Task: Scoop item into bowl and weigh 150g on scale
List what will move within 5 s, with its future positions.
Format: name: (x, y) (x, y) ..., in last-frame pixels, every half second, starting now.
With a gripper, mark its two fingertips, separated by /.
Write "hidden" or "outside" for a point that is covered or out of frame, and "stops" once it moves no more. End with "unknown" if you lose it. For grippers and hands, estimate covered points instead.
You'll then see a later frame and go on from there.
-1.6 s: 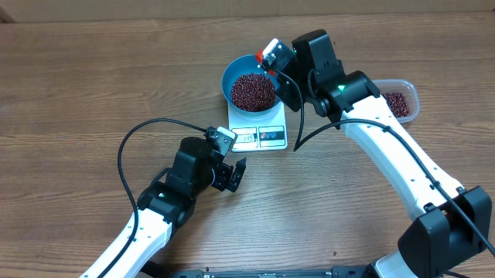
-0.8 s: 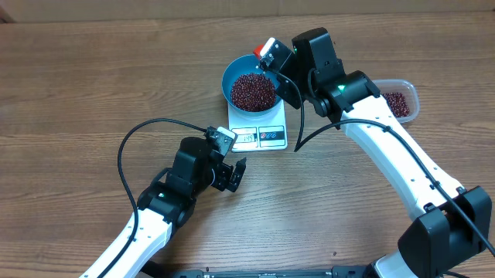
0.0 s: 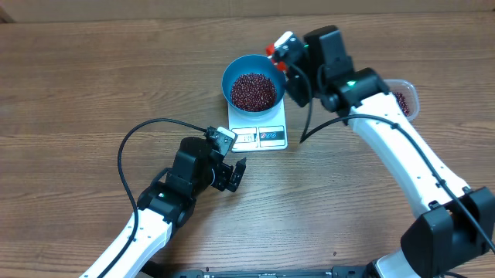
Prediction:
red scoop with blue handle: (280, 59) (333, 71) (385, 83) (391, 90) (385, 95) (378, 100) (388, 99) (388, 91) (367, 85) (324, 73) (289, 77)
robot's right gripper: (293, 75)/(293, 75) (371, 83)/(371, 83) (399, 96)/(399, 96) (387, 112)/(387, 112) (381, 116)/(381, 116) (377, 115)/(377, 115) (383, 112)/(383, 112) (386, 104)/(386, 104) (372, 98)/(372, 98) (326, 86)/(326, 86) (286, 92)/(286, 92)

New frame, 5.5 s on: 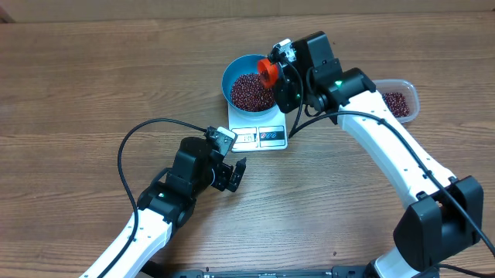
red scoop with blue handle: (273, 76) (278, 70) (278, 70) (278, 70) (277, 70) (277, 70) (274, 73) (342, 49) (429, 70) (431, 81) (422, 82)
robot's right gripper: (278, 88)/(278, 88) (283, 83)/(283, 83) (283, 83)/(283, 83) (283, 83)/(283, 83) (283, 83)/(283, 83) (283, 83)/(283, 83) (279, 85)/(279, 85) (348, 66)/(348, 66) (425, 86)/(425, 86) (425, 97)/(425, 97) (415, 99)/(415, 99)

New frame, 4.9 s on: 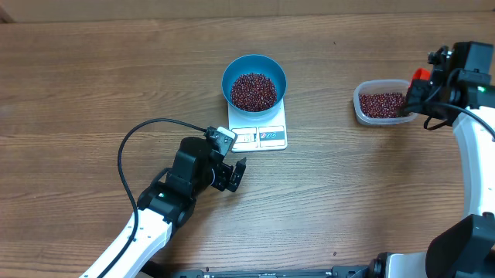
red scoop with blue handle: (422, 82) hidden hidden hidden (391, 97) (381, 114) stops
robot's right gripper: (415, 99)/(415, 99) (412, 98)/(412, 98) (407, 101)/(407, 101) (396, 102)/(396, 102) (383, 103)/(383, 103) (372, 98)/(385, 121) (383, 115)/(402, 147) (391, 134)/(424, 156) (391, 144)/(430, 160) (382, 121)/(426, 122) (349, 149)/(391, 141)

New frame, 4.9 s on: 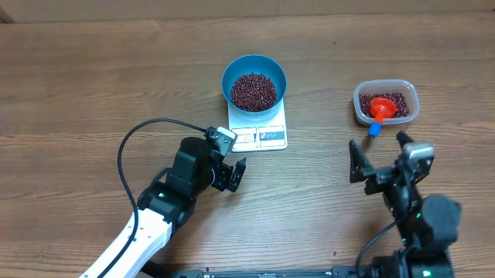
robot's left gripper: (210, 144)/(244, 161) (210, 144)/(243, 161) (210, 144)/(244, 161) (210, 144)/(244, 161) (210, 144)/(243, 161) (210, 144)/(243, 161) (210, 146)/(243, 163) (200, 147)/(234, 163) (153, 132)/(195, 141) (131, 134)/(178, 140) (122, 152)/(169, 155)
robot's right gripper: (353, 142)/(396, 134) (342, 160)/(382, 151) (338, 162)/(377, 151) stops

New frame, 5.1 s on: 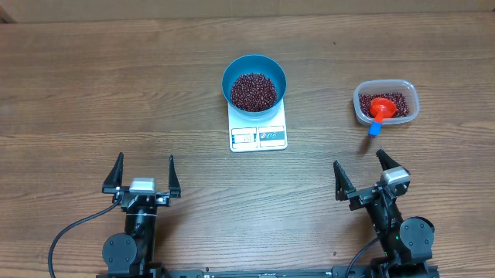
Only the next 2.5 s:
robot's left gripper: (124, 154)/(170, 156) (132, 161)/(175, 164) stops

